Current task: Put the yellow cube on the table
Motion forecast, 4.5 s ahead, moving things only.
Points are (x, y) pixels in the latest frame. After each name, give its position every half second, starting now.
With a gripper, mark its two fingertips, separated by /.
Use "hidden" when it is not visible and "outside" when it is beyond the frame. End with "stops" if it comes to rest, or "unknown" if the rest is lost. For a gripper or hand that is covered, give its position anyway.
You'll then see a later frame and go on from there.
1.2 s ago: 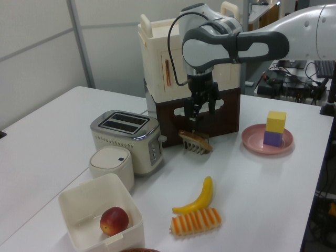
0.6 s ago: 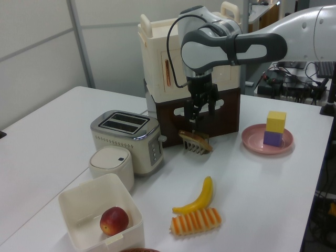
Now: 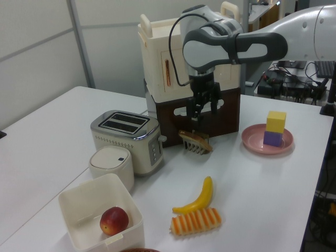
yellow cube: (276, 122) (276, 122) (276, 122) (277, 121) (278, 120) (254, 124) (211, 154) (193, 178) (192, 183) (193, 183)
gripper: (214, 114)/(199, 125) (245, 96)/(233, 107) (276, 97)/(268, 108) (278, 112)/(271, 125) (279, 117)/(275, 125) (261, 117)/(257, 125) (213, 150)/(205, 159) (198, 168)/(182, 182) (197, 166)/(180, 182) (211, 131)/(194, 145)

